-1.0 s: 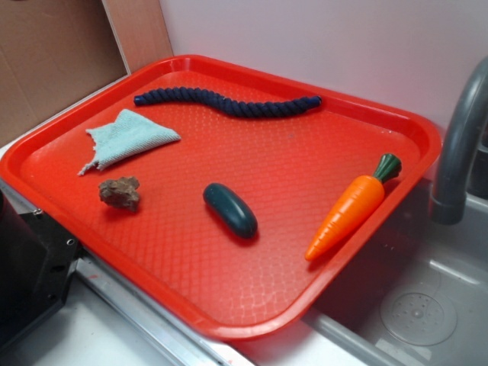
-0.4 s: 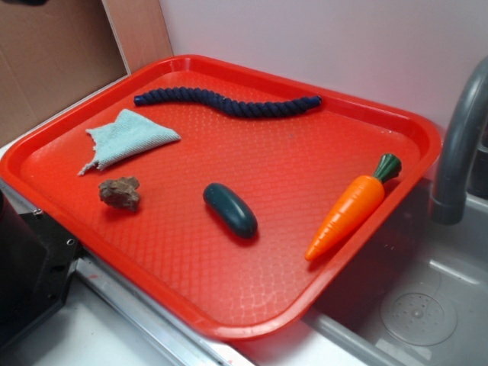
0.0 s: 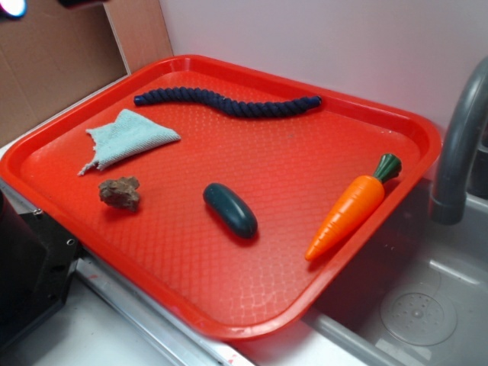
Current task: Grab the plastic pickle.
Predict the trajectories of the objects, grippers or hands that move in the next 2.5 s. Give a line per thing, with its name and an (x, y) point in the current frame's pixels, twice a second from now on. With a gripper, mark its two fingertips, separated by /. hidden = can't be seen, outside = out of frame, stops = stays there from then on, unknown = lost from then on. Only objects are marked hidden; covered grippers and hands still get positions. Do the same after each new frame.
dark green plastic pickle: (230, 210) (230, 210) (230, 210) (230, 210) (231, 211) (210, 163)
robot's right gripper: (25, 23)/(94, 8) (118, 98)/(194, 64) (165, 166)/(233, 132) (204, 214)/(265, 181) (213, 227)/(255, 206) (197, 196)/(242, 186)

